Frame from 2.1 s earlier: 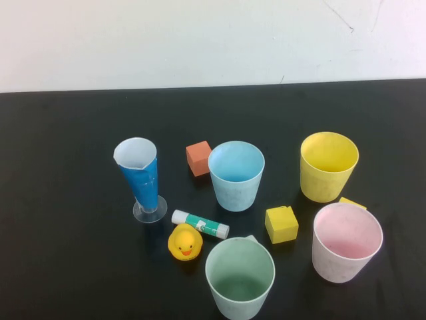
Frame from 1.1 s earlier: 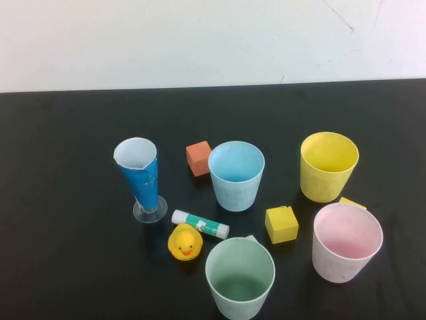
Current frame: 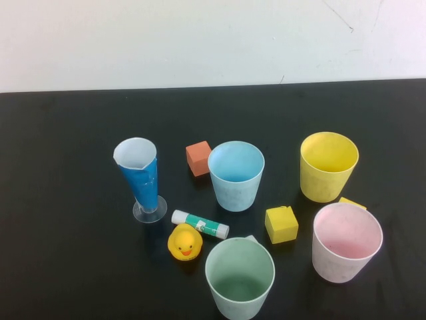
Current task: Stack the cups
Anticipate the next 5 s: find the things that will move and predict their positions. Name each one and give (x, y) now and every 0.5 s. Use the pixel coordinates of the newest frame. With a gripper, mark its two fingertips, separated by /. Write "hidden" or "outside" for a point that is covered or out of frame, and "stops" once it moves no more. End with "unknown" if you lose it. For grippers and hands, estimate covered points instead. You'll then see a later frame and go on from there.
green cup: (240, 277) (240, 277) (240, 277) (240, 277) (240, 277) (240, 277) (241, 272) (242, 154) (240, 132) (232, 136) (237, 160)
robot's left gripper: outside (14, 300)/(14, 300) (28, 297)/(28, 297) (58, 218)/(59, 218) (171, 228)/(193, 244) (225, 234)/(247, 254) (234, 262)/(237, 265) (231, 161)/(232, 162) (227, 128)/(228, 128) (229, 136)/(230, 136) (216, 139)/(236, 146)

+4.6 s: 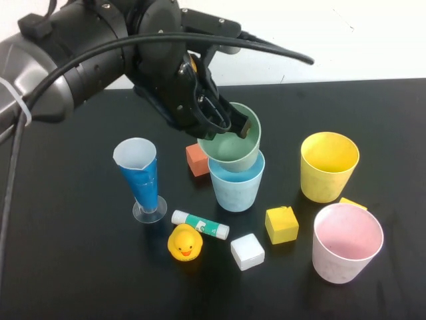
green cup: (230, 137) (238, 165) stops
pink cup: (346, 242) (346, 242) (346, 242) (346, 242) (346, 242) (347, 242) (354, 227) (362, 209) (376, 157) (347, 134) (333, 159)
robot's left gripper: (225, 137)/(226, 137) (214, 126)/(232, 132) (148, 134)/(149, 135) (67, 281)/(67, 281) (48, 293)/(48, 294) (47, 291)/(47, 291) (47, 291)/(47, 291) (46, 299)/(46, 300) stops
robot's right gripper: outside outside outside outside (424, 187)/(424, 187) (377, 224)/(385, 204) (347, 242)/(361, 216) (348, 234)/(349, 233) (379, 140)/(379, 139) (337, 123)/(337, 122) (332, 137)/(341, 126)

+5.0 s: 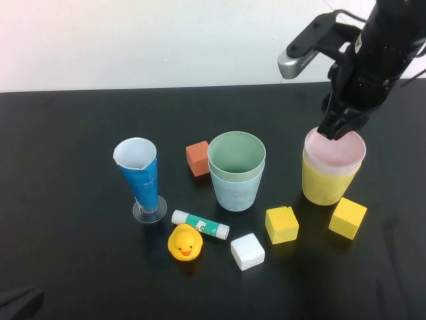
pink cup: (333, 159) (330, 161) (336, 97) (281, 117) (245, 144) (240, 151) stops
yellow cup: (330, 169) (329, 169) (332, 107) (277, 127) (244, 154) (240, 160) stops
robot's left gripper: (44, 301)/(44, 301) (44, 301)/(44, 301) (44, 301)/(44, 301) (39, 297)/(40, 297) (33, 306)/(33, 306) outside outside stops
robot's right gripper: (332, 137)/(341, 126) (320, 175)/(331, 162) (327, 97)/(331, 92) (252, 114)/(254, 110) (241, 136)/(250, 121) (237, 114)/(239, 108) (341, 114)/(341, 114) (421, 191)/(421, 191) (416, 263)/(416, 263) outside outside

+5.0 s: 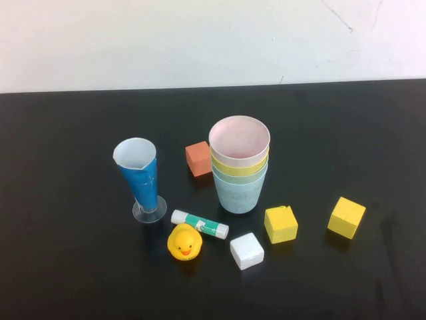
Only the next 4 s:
robot's left gripper: outside outside outside outside outside (4, 319)/(4, 319) outside stops

